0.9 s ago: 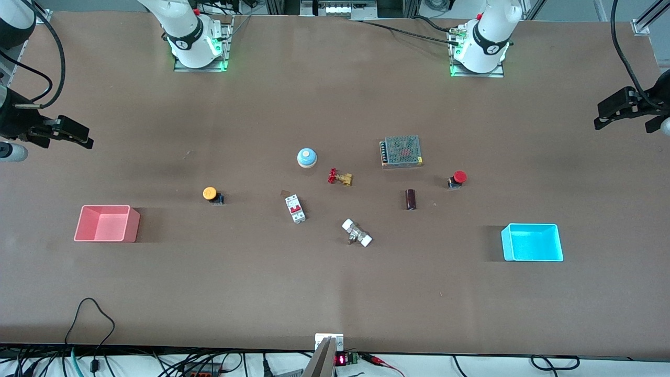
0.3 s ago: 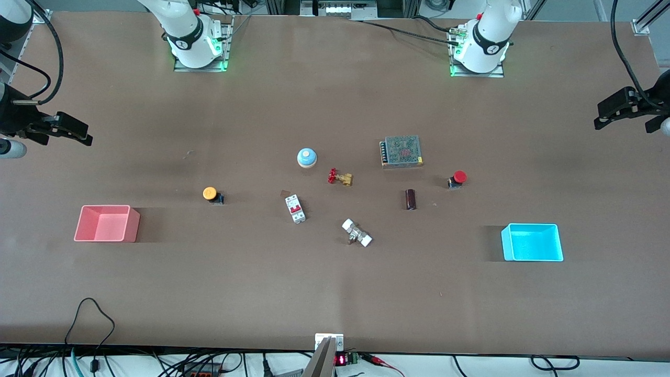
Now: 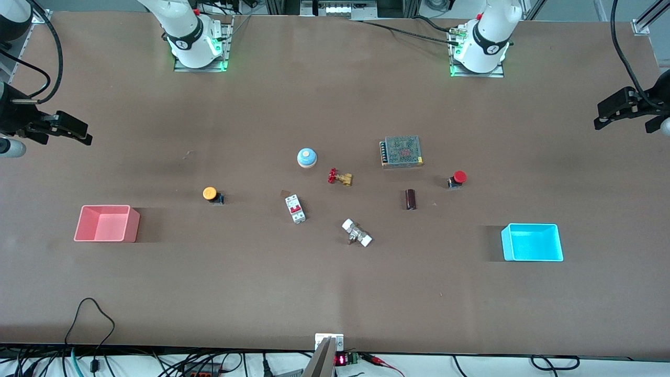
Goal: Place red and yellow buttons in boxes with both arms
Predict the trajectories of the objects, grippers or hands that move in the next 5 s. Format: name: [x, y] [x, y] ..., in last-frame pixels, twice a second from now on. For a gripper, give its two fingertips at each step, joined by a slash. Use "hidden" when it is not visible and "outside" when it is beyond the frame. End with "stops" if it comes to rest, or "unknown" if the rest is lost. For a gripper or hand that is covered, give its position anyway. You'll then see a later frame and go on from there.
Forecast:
yellow push button: [214, 196] [214, 196] [214, 196] [214, 196] [214, 196] [214, 196] [214, 196] [214, 196] [214, 196] [212, 198] [170, 206]
red push button: [456, 179] [456, 179] [456, 179] [456, 179] [456, 179] [456, 179] [456, 179] [456, 179] [460, 187] [478, 196] [503, 205]
robot's left gripper: [597, 126]/[644, 129] [586, 127]/[631, 130] [525, 139]/[562, 146] [483, 160]/[515, 163] [464, 172]/[493, 172] [451, 174]/[478, 173] [445, 173]/[468, 172] [449, 173]/[463, 172] [453, 176]/[462, 176] [472, 183]/[480, 183] [497, 192]/[505, 191]
robot's right gripper: [45, 141]/[86, 142] [53, 148]/[92, 149] [70, 167]/[109, 167] [139, 201]/[173, 197] [173, 215]/[205, 210] [195, 209]/[225, 204] [193, 202]/[221, 199] [194, 196]/[222, 193] [199, 196]/[220, 194] [204, 197]/[216, 196] [167, 219]/[181, 218]

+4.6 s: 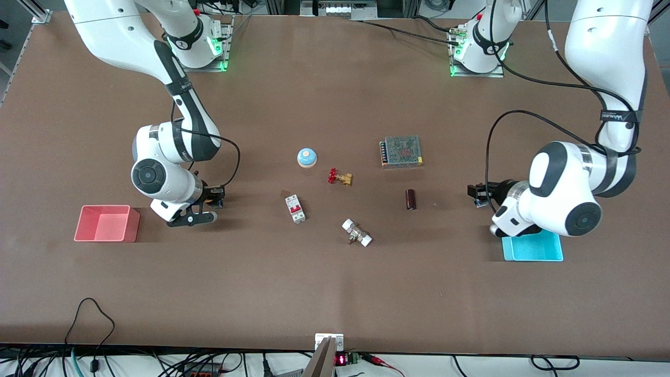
yellow push button: [211, 199] [159, 208] [107, 216] [95, 214] [96, 216] [100, 219] [105, 219] stops
red push button: [483, 198] [508, 207] [534, 216] [540, 229] [540, 234] [535, 235] stops
robot's left gripper: [476, 185]/[484, 184] [506, 195]/[514, 193] [532, 205]/[539, 203] [537, 223]/[544, 221] [530, 225]/[538, 224] [531, 229]/[545, 227] [533, 234]/[552, 232] [533, 241]/[566, 239] [551, 213]/[589, 212] [563, 160]/[605, 161] [572, 137]/[616, 138]
robot's right gripper: [204, 200]/[216, 198] [150, 221]/[164, 221] [91, 217]/[105, 217] [81, 209]/[96, 208] [81, 217]/[96, 217] [88, 217]/[102, 216] [96, 218]/[110, 216] [95, 221]/[114, 219] [61, 222]/[96, 220] [45, 166]/[86, 164] [10, 123]/[52, 124]

